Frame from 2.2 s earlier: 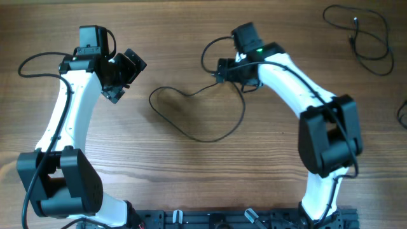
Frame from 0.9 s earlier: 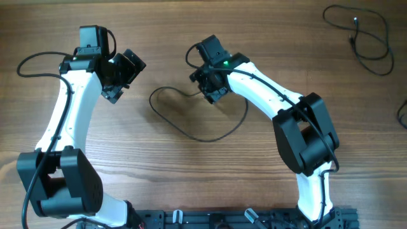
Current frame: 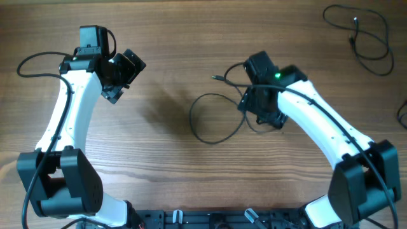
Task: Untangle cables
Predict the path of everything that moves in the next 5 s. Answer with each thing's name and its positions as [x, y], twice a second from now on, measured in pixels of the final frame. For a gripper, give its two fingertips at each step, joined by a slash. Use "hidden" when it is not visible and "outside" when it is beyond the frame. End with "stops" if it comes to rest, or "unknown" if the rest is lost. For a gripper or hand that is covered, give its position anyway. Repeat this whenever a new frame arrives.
thin black USB cable: [229, 115] [229, 115] [250, 74] [269, 51] [280, 54] [282, 50] [246, 30] [267, 28] [272, 35] stops
robot's right gripper: [247, 109]/[272, 121] [239, 117]/[253, 115] [278, 49]/[279, 49] [306, 50]/[314, 51] [237, 58]/[258, 56] [230, 74]/[230, 74] outside [301, 27]/[301, 27] [259, 29]/[284, 27] [316, 86]/[361, 82] [305, 82]/[342, 87]

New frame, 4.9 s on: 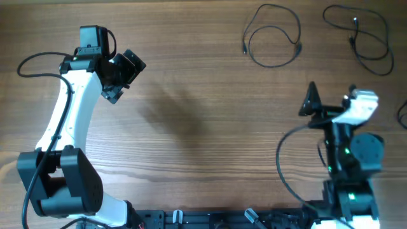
robot's left gripper: [123, 90]/[143, 67] [123, 90]/[143, 67] [123, 90]/[143, 67] [123, 90]/[143, 67] [123, 90]/[143, 67] [123, 90]/[143, 67] [123, 90]/[142, 67] [117, 108]/[144, 99] [123, 122]/[151, 122] [121, 120]/[154, 125] [121, 120]/[154, 125]
robot's right gripper: [312, 83]/[351, 87] [311, 99]/[345, 104] [299, 110]/[329, 111] [289, 118]/[320, 118] [297, 115]/[330, 117] [296, 118]/[334, 114] stops

